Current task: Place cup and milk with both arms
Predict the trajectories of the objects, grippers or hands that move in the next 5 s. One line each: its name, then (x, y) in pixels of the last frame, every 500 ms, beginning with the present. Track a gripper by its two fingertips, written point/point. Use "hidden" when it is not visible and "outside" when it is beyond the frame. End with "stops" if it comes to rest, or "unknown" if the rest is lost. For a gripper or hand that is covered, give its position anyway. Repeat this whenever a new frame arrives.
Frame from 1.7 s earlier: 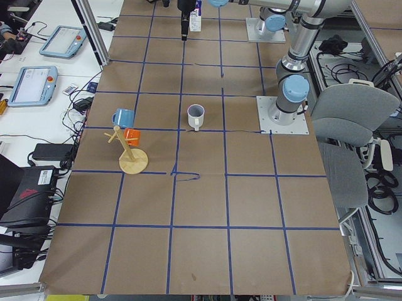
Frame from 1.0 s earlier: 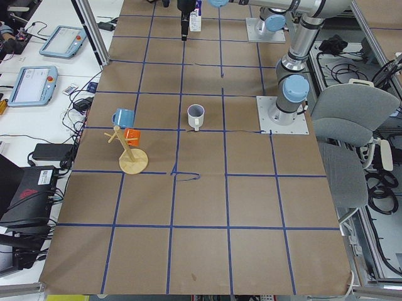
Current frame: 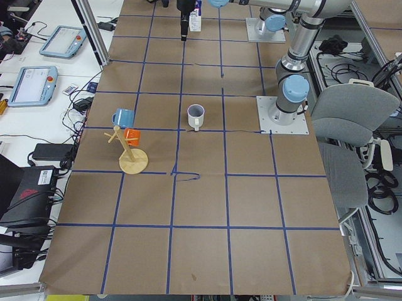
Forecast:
white mug: (196, 117) (196, 117) (196, 117) (196, 117) (196, 117) (196, 117) (196, 117) (196, 117) (196, 117) (195, 117) (192, 106)
robot's left gripper: (184, 42)/(184, 29) (184, 41)/(184, 29) (184, 41)/(184, 29) (184, 41)/(184, 29) (184, 41)/(184, 29) (186, 56)/(186, 44) (187, 92)/(188, 79) (191, 111)/(193, 98) (196, 113)/(196, 102) (196, 110)/(196, 108) (194, 102)/(194, 101)
robot's right gripper: outside outside outside outside outside outside outside outside outside outside (195, 4)/outside

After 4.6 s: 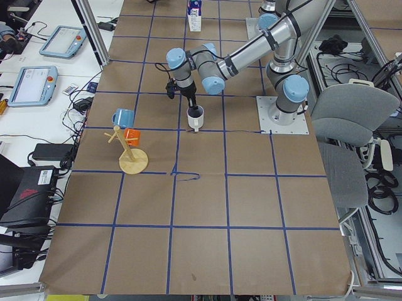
white mug: (195, 117) (192, 102) (191, 83) (192, 63) (191, 54) stops
blue and white milk carton: (195, 16) (195, 16) (195, 16) (195, 16) (194, 15) (194, 13) (190, 15) (185, 17) (183, 28) (183, 35) (184, 39)
robot's left gripper: (196, 109)/(196, 108) (193, 96)/(193, 96) (193, 66)/(193, 65) (192, 49)/(191, 48) (189, 50)/(189, 49) (188, 50)/(187, 47) (185, 46)/(181, 36) (185, 47)/(183, 35) (199, 50)/(197, 38) (193, 55)/(194, 43) (187, 54)/(187, 42)
robot's right gripper: (195, 0)/outside (196, 5)/outside (196, 7)/outside (196, 7)/(197, 0) (196, 6)/(196, 2) (195, 5)/(195, 1) (190, 1)/outside (186, 6)/(187, 3) (184, 17)/(185, 14) (187, 26)/(188, 23) (188, 31)/(188, 27)

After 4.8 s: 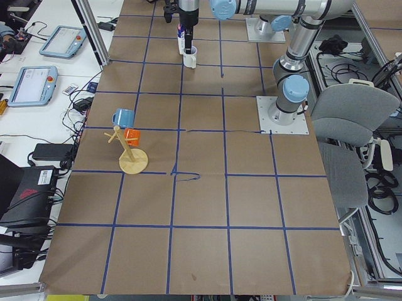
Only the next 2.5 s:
robot's right gripper: (188, 29)/(188, 26) (188, 32)/(188, 28) (185, 27)/(185, 19) (187, 9)/(189, 1) outside outside

